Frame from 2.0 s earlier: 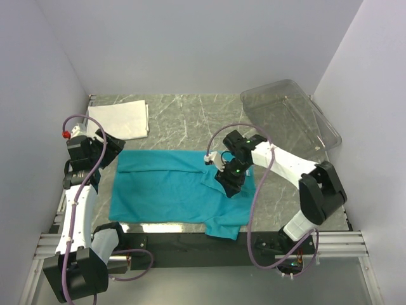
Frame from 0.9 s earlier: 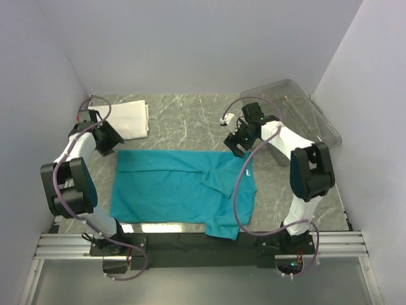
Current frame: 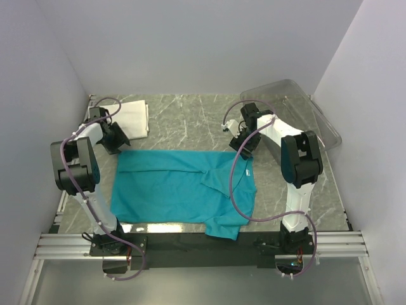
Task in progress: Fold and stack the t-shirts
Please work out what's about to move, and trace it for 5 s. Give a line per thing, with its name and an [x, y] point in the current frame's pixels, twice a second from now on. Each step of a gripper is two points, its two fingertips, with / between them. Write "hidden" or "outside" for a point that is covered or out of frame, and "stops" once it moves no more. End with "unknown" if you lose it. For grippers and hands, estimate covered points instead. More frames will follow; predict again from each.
teal t-shirt: [184, 189] [184, 189] [186, 187] [187, 175] [187, 168] [187, 168] [187, 168] [187, 168] [187, 168] [187, 167] [186, 163]
robot's left gripper: [121, 151]/[130, 145] [117, 154]/[126, 148] [121, 151]/[121, 151] [117, 140]/[117, 140] [102, 136]/[116, 125] [121, 197]/[128, 185] [122, 210]/[126, 200] [125, 201]/[125, 201] [127, 200]/[127, 200] [126, 199]/[126, 199] [125, 189]/[125, 189]
robot's right gripper: [244, 159]/[250, 150] [245, 159]/[248, 154] [246, 153]/[246, 153] [240, 131]/[240, 131] [236, 141]/[243, 128] [246, 216]/[243, 202] [242, 207]/[241, 193] [246, 211]/[243, 199] [241, 219]/[239, 209] [240, 211]/[240, 211] [242, 181]/[242, 181]

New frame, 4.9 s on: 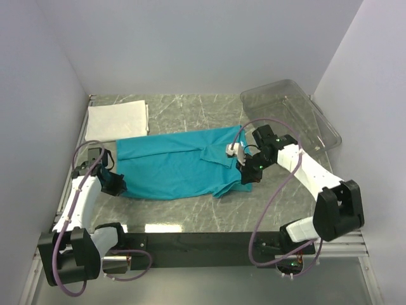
teal t-shirt: [186, 164] [185, 160] [185, 158] [184, 156] [183, 155] stops
robot's left gripper: [125, 189]/[125, 189] [124, 181]/[124, 181] [123, 167]/[123, 167] [120, 163]/[120, 163] [120, 163]/[120, 163] [120, 163]/[120, 163] [117, 162]/[120, 157] [104, 150]/[116, 135] [108, 161]/[120, 147] [108, 163]/[118, 150] [76, 148]/[86, 128]
robot's right gripper: [242, 183]/[242, 183] [242, 165]/[242, 165] [238, 153]/[238, 153] [234, 141]/[234, 141] [232, 138]/[232, 138] [231, 135]/[231, 135] [223, 130]/[228, 127] [217, 139]/[217, 139] [205, 147]/[205, 147] [195, 145]/[198, 137] [150, 187]/[149, 170]

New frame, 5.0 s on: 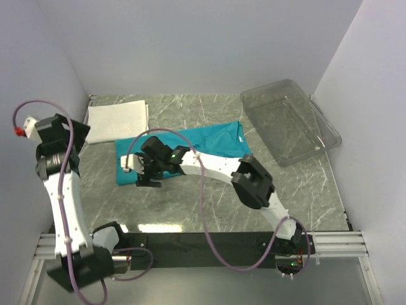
teal t-shirt: [183, 152] [183, 152] [183, 152] [189, 166] [191, 172] [192, 172] [192, 172] [192, 172] [179, 161] [176, 158] [176, 158]
robot's left gripper: [75, 147]/[84, 127] [79, 160]/[89, 138] [79, 160]/[91, 138] [84, 155]/[97, 136] [123, 145]/[138, 134] [174, 134]/[186, 130] [193, 133]/[201, 132] [198, 134]/[198, 134] [168, 126]/[168, 126] [164, 121]/[174, 113] [118, 152]/[132, 141]
robot's right gripper: [147, 186]/[146, 169] [137, 189]/[137, 173] [140, 180]/[140, 177] [158, 198]/[158, 198] [195, 218]/[189, 203] [241, 157]/[248, 146] [247, 151]/[257, 142] [247, 150]/[256, 142] [246, 153]/[256, 146] [216, 175]/[221, 163] [195, 218]/[187, 201]

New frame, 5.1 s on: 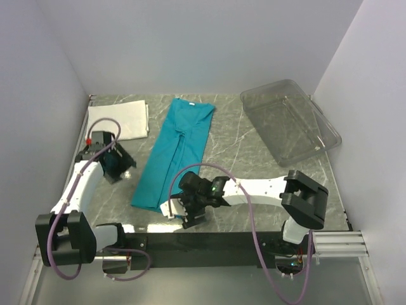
teal t-shirt: [176, 158] [176, 158] [176, 158] [176, 158] [176, 157] [177, 152] [178, 144] [179, 136] [180, 134] stops
robot's left gripper: [122, 178]/[134, 166] [125, 203]/[132, 195] [128, 209]/[133, 202] [128, 209]/[133, 202] [130, 203]/[130, 203] [132, 188]/[132, 188] [139, 156]/[139, 156] [152, 128]/[152, 128] [157, 123]/[157, 123] [159, 120]/[159, 120] [161, 123]/[161, 123]
robot's right gripper: [190, 222]/[183, 206] [183, 223]/[178, 206] [182, 222]/[177, 206] [182, 222]/[178, 208] [178, 217]/[178, 214] [182, 205]/[182, 205] [184, 173]/[184, 173] [195, 151]/[195, 151] [196, 137]/[196, 137] [199, 134]/[199, 134] [201, 133]/[201, 133]

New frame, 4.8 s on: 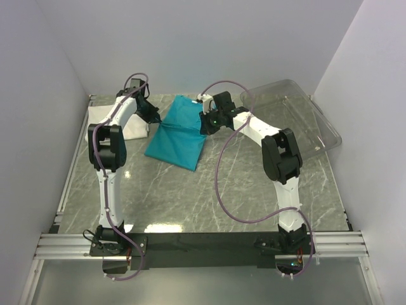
teal t-shirt: [180, 133] [180, 133] [180, 133] [180, 133] [180, 133] [180, 133] [181, 154] [183, 164] [185, 156] [191, 135] [195, 132]
robot's left gripper: [161, 122]/[161, 122] [160, 119]/[164, 114] [144, 117]/[160, 106] [139, 156]/[152, 149] [145, 154]/[153, 148] [147, 152]/[150, 150] [150, 170]/[150, 170] [150, 195]/[150, 195] [157, 150]/[157, 150] [169, 116]/[169, 116] [170, 121]/[170, 121]
robot's right gripper: [201, 133]/[201, 133] [201, 135]/[205, 133] [202, 143]/[206, 135] [190, 175]/[192, 163] [191, 174]/[194, 163] [191, 168]/[192, 166] [196, 183]/[196, 183] [205, 205]/[205, 205] [209, 157]/[209, 157] [213, 141]/[213, 141] [212, 140]/[212, 140]

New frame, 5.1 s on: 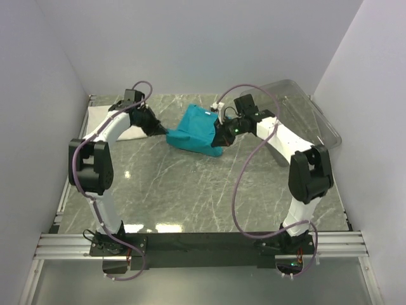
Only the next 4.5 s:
teal t-shirt: [197, 132] [196, 140] [195, 144] [194, 143] [197, 145] [197, 144] [197, 144] [197, 144] [197, 144] [192, 140]
robot's left gripper: [168, 132]/[168, 132] [159, 165]/[159, 165] [158, 163]/[158, 163] [180, 113]/[180, 113] [186, 123]/[186, 123] [182, 121]/[192, 112] [177, 117]/[180, 116] [181, 139]/[182, 138] [180, 142]/[185, 140] [174, 135]/[180, 130]
robot's right gripper: [211, 146]/[211, 146] [212, 185]/[212, 185] [213, 184]/[213, 184] [219, 146]/[219, 146] [222, 150]/[222, 150] [224, 145]/[231, 143] [213, 143]/[214, 142] [196, 157]/[196, 157] [194, 166]/[194, 166] [200, 160]/[200, 160]

